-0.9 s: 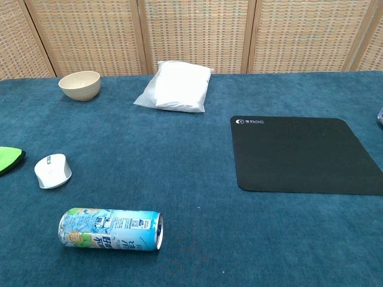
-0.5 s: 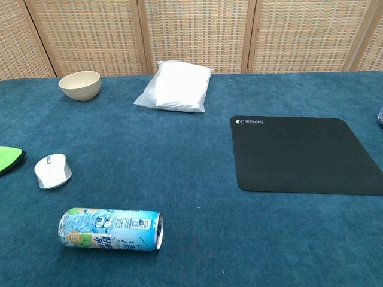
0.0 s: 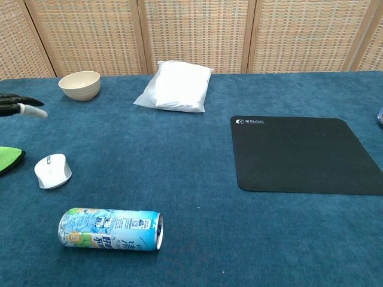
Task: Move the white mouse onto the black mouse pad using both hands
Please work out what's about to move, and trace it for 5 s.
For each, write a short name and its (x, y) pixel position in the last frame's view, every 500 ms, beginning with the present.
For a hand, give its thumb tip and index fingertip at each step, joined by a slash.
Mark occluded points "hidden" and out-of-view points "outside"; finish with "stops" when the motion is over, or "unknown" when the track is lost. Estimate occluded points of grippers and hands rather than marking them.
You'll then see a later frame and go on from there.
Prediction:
white computer mouse: (53, 172) (53, 172) (63, 160) (107, 133) (159, 161) (161, 160) stops
left robot hand: (0, 149)/(46, 115) (32, 180)/(81, 149) (49, 172)/(81, 155) (91, 142)/(126, 131) (142, 160)/(177, 159) (132, 123)/(188, 98) (76, 93)/(125, 38) outside outside outside outside
right robot hand: outside outside outside outside outside outside outside outside (330, 146)/(265, 95) (258, 157)/(201, 132) (214, 163)/(159, 152)

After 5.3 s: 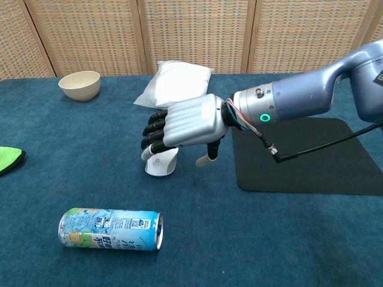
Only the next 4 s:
white computer mouse: (162, 159) (162, 159) (168, 163) (173, 153) (248, 118) (291, 127) (298, 140) (305, 142) (305, 142)
right robot hand: (197, 164)/(144, 158) (190, 164)/(138, 157) (183, 167)/(140, 164) (187, 156)/(151, 158) (262, 121)/(226, 123) (307, 130)/(269, 132) (317, 143)/(270, 144) (329, 137)/(271, 130) (362, 103)/(326, 83)

